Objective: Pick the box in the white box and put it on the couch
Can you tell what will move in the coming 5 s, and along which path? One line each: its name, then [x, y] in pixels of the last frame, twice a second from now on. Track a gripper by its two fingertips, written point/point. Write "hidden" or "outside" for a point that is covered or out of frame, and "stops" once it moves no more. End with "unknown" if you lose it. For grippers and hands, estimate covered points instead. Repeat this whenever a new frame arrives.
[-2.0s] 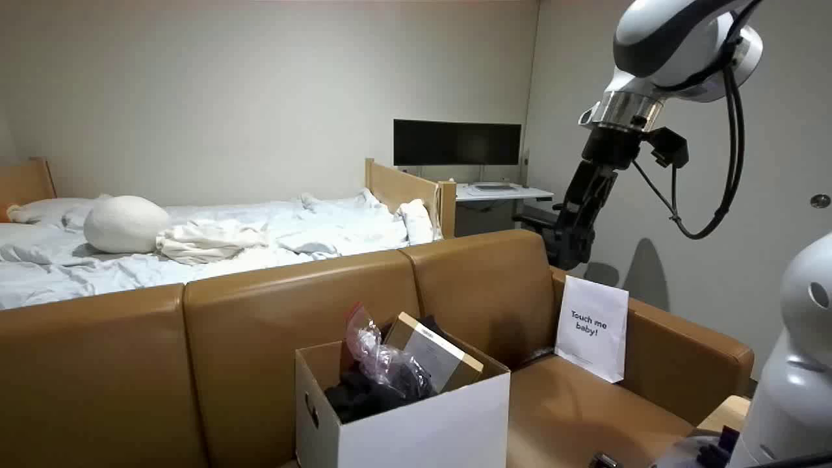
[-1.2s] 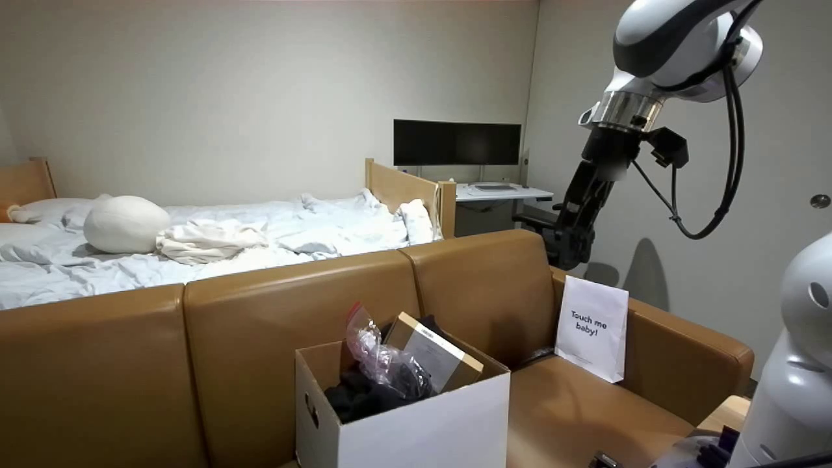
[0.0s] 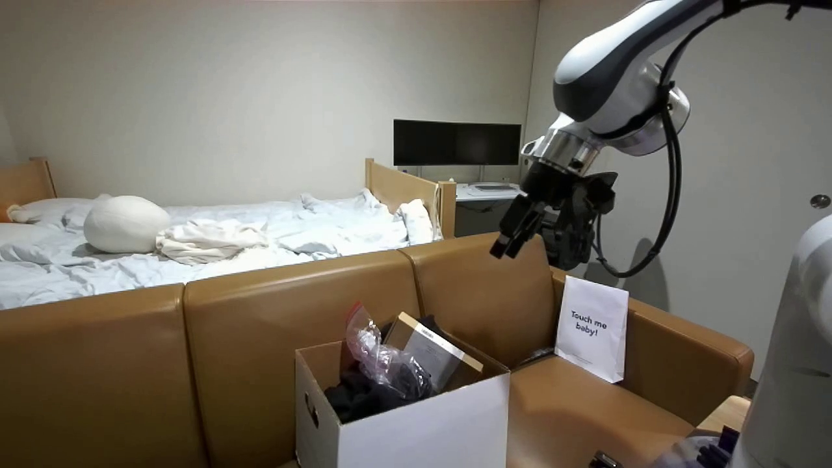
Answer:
gripper: [509, 257]/[495, 257] [474, 260]/[460, 269] [454, 280]/[444, 294] [465, 329]/[464, 353] [468, 314]/[470, 339] [450, 297]/[446, 321] [443, 326]/[436, 353] [440, 325]/[432, 352] [434, 324]/[430, 349] [427, 344]/[422, 364] [422, 352]/[420, 361]

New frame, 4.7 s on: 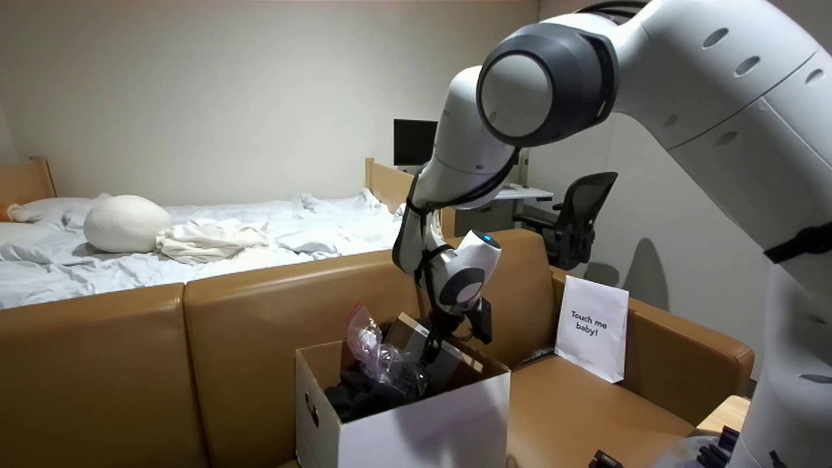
small brown cardboard box with white label: [426, 363] [422, 353] [428, 321] [448, 257] [509, 262] [580, 285] [603, 307] [599, 326] [586, 338] [577, 346] [577, 346]
clear plastic bag with red zip: [383, 359] [384, 359] [392, 357] [409, 352] [423, 353] [437, 356] stops
gripper: [425, 349]/[421, 366] [421, 352]/[419, 360] [420, 318]/[418, 322] [442, 247]/[439, 248] [491, 240]/[487, 240] [579, 270]/[575, 271] [611, 311]/[606, 313] [591, 309]/[587, 311] [591, 302]/[582, 306] [592, 288]/[576, 295] [543, 263]/[531, 262]

